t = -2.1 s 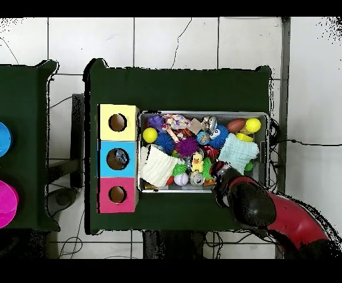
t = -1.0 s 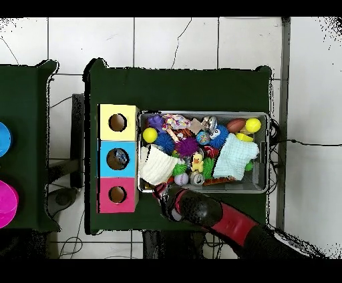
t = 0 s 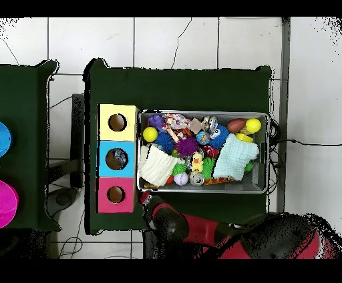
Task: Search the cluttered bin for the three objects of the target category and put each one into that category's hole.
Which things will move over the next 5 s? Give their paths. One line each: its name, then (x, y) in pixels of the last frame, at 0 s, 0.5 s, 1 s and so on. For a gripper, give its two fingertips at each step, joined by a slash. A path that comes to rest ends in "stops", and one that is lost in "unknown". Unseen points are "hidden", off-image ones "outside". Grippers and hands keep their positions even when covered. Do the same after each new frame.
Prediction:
cream cloth with patterned underside: (158, 166) (158, 166) (158, 166) (158, 166) (158, 166) (158, 166) (158, 166) (158, 166) (158, 165) (154, 162) (155, 158)
robot gripper: (141, 195)/(144, 191) (141, 197)/(147, 196) (142, 198)/(147, 196) (153, 201)/(155, 194) (167, 200)/(171, 193) (167, 197)/(170, 190) (161, 193)/(164, 186) (155, 187)/(157, 179) (147, 174)/(151, 169) (145, 171)/(151, 166) (146, 167)/(152, 161)

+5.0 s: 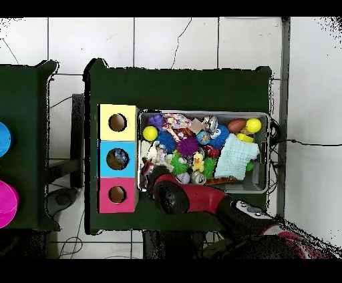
cream cloth with patterned underside: (155, 158) (159, 153) (174, 156) (190, 158) (203, 160) (202, 160) (196, 159) (183, 156) (175, 153) (175, 150) (176, 155)
light blue cloth: (236, 157) (236, 157) (239, 158) (243, 160) (250, 161) (251, 161) (249, 161) stops
yellow ball: (150, 133) (150, 127) (150, 135) (152, 156) stops
yellow plush duck: (198, 162) (199, 162) (207, 161) (224, 163) (238, 164) (237, 163) (233, 163) (230, 163) (229, 163) stops
purple spiky ball: (188, 146) (190, 143) (196, 139) (197, 136) (200, 139) (198, 140) (196, 138) (192, 137) (190, 137) stops
blue spiky ball: (166, 141) (172, 138) (178, 129) (173, 133) (173, 136) (173, 135) (172, 135) (169, 134) (166, 132) (163, 129) (164, 133)
green spiky ball: (180, 164) (181, 163) (195, 161) (212, 159) (224, 159) (224, 157) (219, 156) (209, 156) (204, 156) (202, 157) (200, 156)
green spiky ball: (209, 168) (210, 168) (214, 171) (219, 172) (226, 174) (227, 174) (224, 173) (222, 173) (220, 172) stops
robot gripper: (146, 167)/(152, 161) (153, 158)/(162, 159) (173, 153)/(185, 155) (185, 151)/(197, 154) (198, 154)/(209, 156) (197, 161)/(204, 157) (190, 159)/(195, 154) (177, 156)/(182, 151) (169, 153)/(175, 148) (169, 147)/(179, 148) (167, 153)/(181, 155)

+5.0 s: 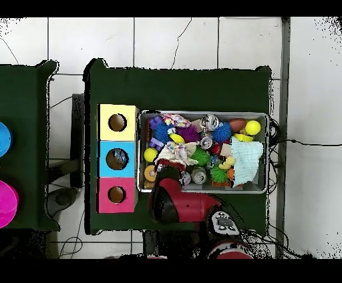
cream cloth with patterned underside: (176, 155) (180, 168) stops
robot gripper: (167, 153)/(181, 155) (172, 198)/(177, 191) (166, 211)/(170, 202) (168, 207)/(175, 202) (180, 198)/(196, 199) (195, 179)/(214, 182) (200, 156)/(217, 158) (201, 159)/(218, 163) (202, 162)/(218, 165) (203, 160)/(219, 164) (204, 159)/(220, 162)

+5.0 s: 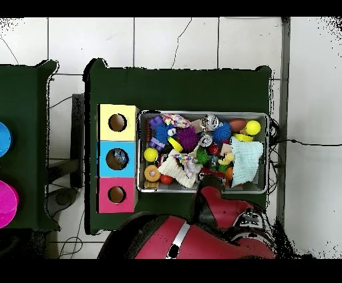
crumpled blue and silver wrapper: (213, 161) (215, 161) (216, 157) (217, 152) (213, 159) (203, 171) (192, 166) (199, 159) (211, 157) (210, 157) (207, 157)
yellow plush duck: (227, 159) (228, 159) (231, 156) hidden hidden (214, 151) stops
green spiky ball: (219, 174) (220, 172) (220, 171) (219, 169) (217, 170) (213, 170) (211, 169) (210, 167) (207, 168) stops
robot gripper: (204, 159)/(220, 162) (207, 159)/(222, 163) (209, 155)/(222, 158) (211, 151)/(222, 153) (208, 157)/(218, 159) (199, 170)/(208, 172) (186, 164)/(197, 165) (193, 156)/(204, 158) (205, 152)/(217, 156) (203, 150)/(216, 156) (200, 151)/(213, 157)

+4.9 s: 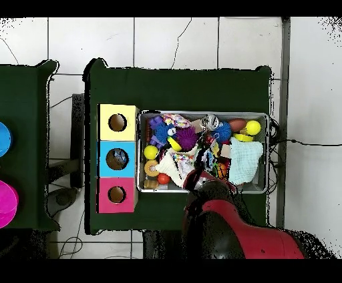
crumpled blue and silver wrapper: (208, 157) (204, 158) (173, 161) (147, 172) (140, 175) (138, 162) (134, 149) (127, 154) (121, 159) stops
robot gripper: (200, 150)/(214, 156) (197, 153)/(209, 159) (167, 159)/(179, 161) (142, 170)/(153, 171) (136, 172)/(146, 173) (133, 159)/(144, 161) (129, 146)/(140, 148) (122, 152)/(132, 154) (116, 157)/(126, 159) (112, 158)/(125, 161) (111, 155)/(127, 161)

